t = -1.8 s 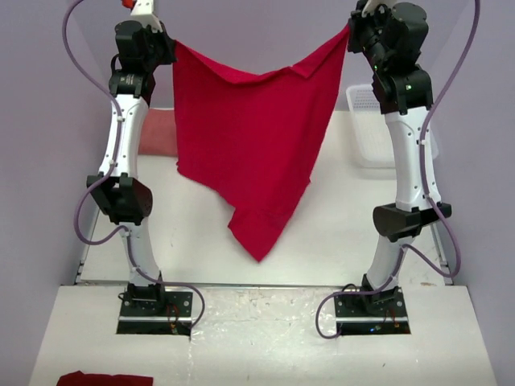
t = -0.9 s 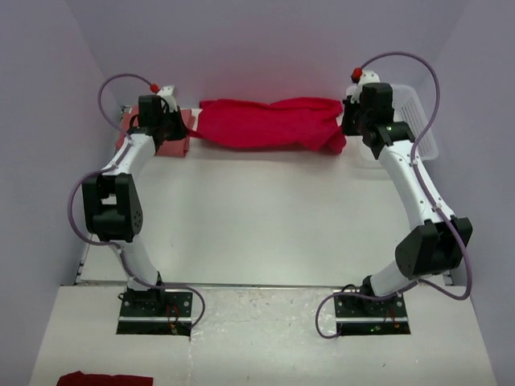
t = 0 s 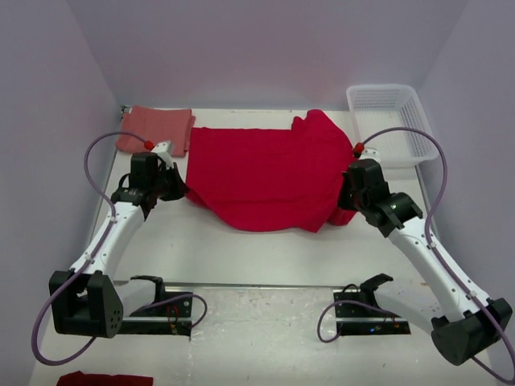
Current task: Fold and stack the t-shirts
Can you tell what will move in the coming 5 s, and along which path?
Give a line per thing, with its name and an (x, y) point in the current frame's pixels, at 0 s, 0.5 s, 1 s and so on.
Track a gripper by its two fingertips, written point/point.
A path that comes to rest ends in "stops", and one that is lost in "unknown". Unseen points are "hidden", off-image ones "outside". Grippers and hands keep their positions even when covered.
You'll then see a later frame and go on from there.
robot's left gripper: (188, 189)/(188, 189) (175, 200)/(175, 200) (175, 211)/(175, 211) (176, 206)/(176, 206) (181, 193)/(181, 193) (181, 187)/(181, 187) (182, 181)/(182, 181) stops
robot's right gripper: (340, 196)/(340, 196) (340, 221)/(340, 221) (336, 209)/(336, 209) (344, 179)/(344, 179) (340, 161)/(340, 161) (340, 155)/(340, 155) (337, 153)/(337, 153) (344, 152)/(344, 152) (348, 157)/(348, 157) (353, 160)/(353, 160) (350, 161)/(350, 161)

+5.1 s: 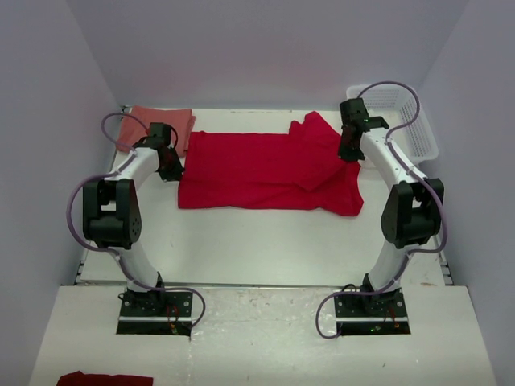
red t-shirt: (273, 168) (273, 168) (273, 168) (273, 168) (273, 168) (263, 174) (259, 177) stops
robot's left gripper: (180, 179)/(180, 179) (177, 178)/(184, 176) (194, 169)/(194, 169) (199, 186)/(199, 186) (198, 192)/(198, 192) (183, 203)/(183, 203) (171, 213)/(171, 213) (174, 214)/(174, 214) (176, 213)/(176, 213) stops
robot's right gripper: (348, 161)/(348, 161) (341, 152)/(341, 152) (338, 151)/(338, 151) (323, 145)/(342, 146) (340, 152)/(340, 152) (324, 164)/(324, 164) (289, 191)/(297, 191) (281, 196)/(289, 196) (284, 194)/(290, 194) (287, 200)/(293, 199) (290, 199)/(291, 199)

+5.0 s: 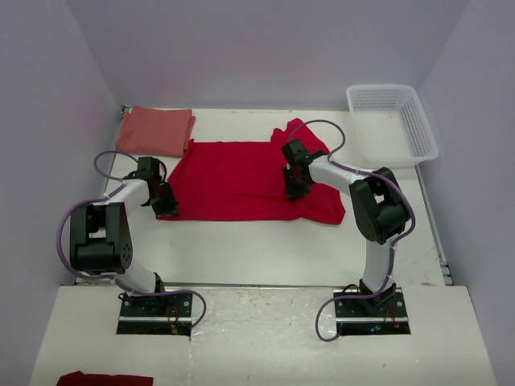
robot's left gripper: (178, 214)/(178, 214) (178, 214)/(178, 214) (178, 213)/(178, 213) (180, 214)/(180, 214) (184, 210)/(184, 210) (207, 193)/(207, 193) (216, 203)/(216, 203) (216, 207)/(216, 207) (215, 212)/(215, 212) stops
robot's right gripper: (290, 199)/(291, 199) (291, 198)/(293, 198) (290, 183)/(292, 182) (277, 174)/(292, 171) (314, 182)/(332, 182) (325, 206)/(341, 207) (328, 220)/(341, 222) (332, 216)/(341, 218) (338, 217)/(338, 217) (347, 219)/(347, 219) (353, 222)/(353, 222)

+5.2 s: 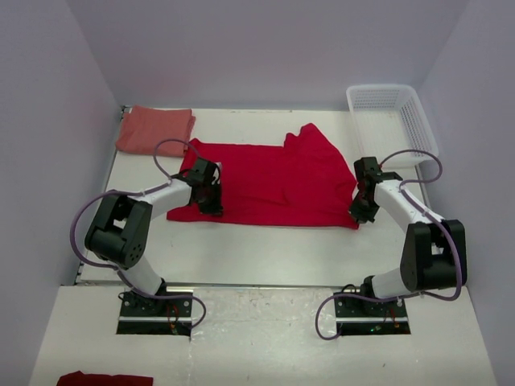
red t-shirt: (270, 182) (277, 186) (278, 191) (278, 192) (277, 193) (277, 194) (277, 194) (278, 194) (278, 197) (279, 204) (279, 212)
robot's left gripper: (222, 214)/(222, 214) (234, 224)/(234, 224) (236, 230)/(236, 230) (230, 229)/(230, 229) (236, 178)/(236, 178) (242, 165)/(242, 165) (301, 181)/(301, 181) (311, 190)/(311, 190) (306, 199)/(306, 199) (305, 211)/(305, 211) (303, 222)/(303, 222)
robot's right gripper: (357, 222)/(357, 222) (361, 226)/(361, 226) (360, 224)/(364, 226) (349, 200)/(361, 205) (319, 142)/(337, 145) (313, 145)/(328, 143) (329, 129)/(329, 129) (330, 135)/(330, 135) (331, 134)/(331, 134) (327, 140)/(330, 140) (322, 148)/(330, 148)

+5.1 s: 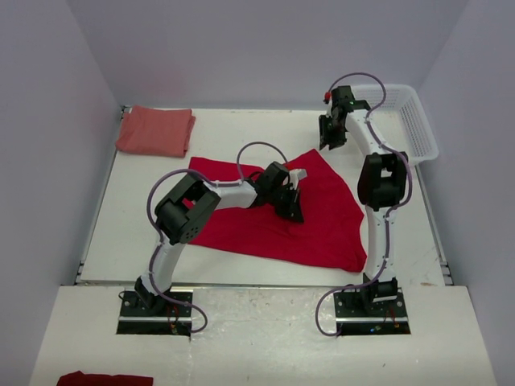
red t-shirt: (279, 213) (278, 220) (276, 225) stops
robot's left gripper: (303, 223)/(303, 223) (304, 235)/(304, 235) (301, 241)/(301, 241) (296, 246)/(296, 246) (295, 248)/(295, 248) (293, 247)/(293, 247) (313, 215)/(313, 215) (306, 192)/(307, 192) (301, 178)/(305, 180) (296, 173)/(301, 175) (294, 165)/(299, 167)
robot's right gripper: (321, 149)/(329, 149) (317, 154)/(324, 154) (318, 161)/(324, 162) (305, 172)/(313, 172) (306, 169)/(314, 170) (305, 173)/(313, 173) (313, 149)/(323, 149) (337, 118)/(348, 120) (319, 150)/(329, 151) (320, 162)/(331, 163) (320, 163)/(330, 163)

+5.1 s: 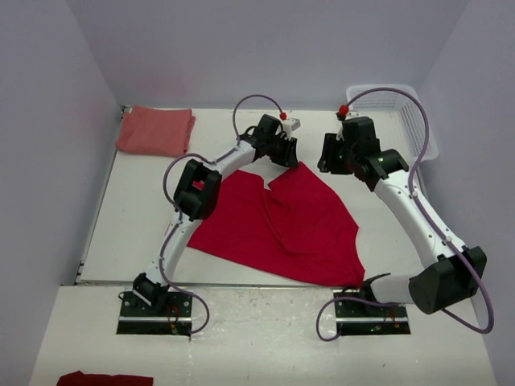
robot's left gripper: (293, 165)/(298, 167) (287, 153)/(294, 155) (282, 169)/(288, 171) (292, 178)/(298, 180) (297, 181)/(297, 181) (293, 187)/(293, 187) (304, 178)/(304, 178) (304, 179)/(304, 179) (309, 180)/(309, 180) stops
robot's right gripper: (319, 164)/(330, 164) (318, 165)/(329, 165) (318, 165)/(329, 165) (320, 165)/(331, 165) (318, 168)/(329, 169) (324, 164)/(332, 167) (318, 157)/(324, 161) (324, 156)/(327, 160) (320, 156)/(323, 159) (316, 157)/(319, 160) (311, 163)/(313, 165)

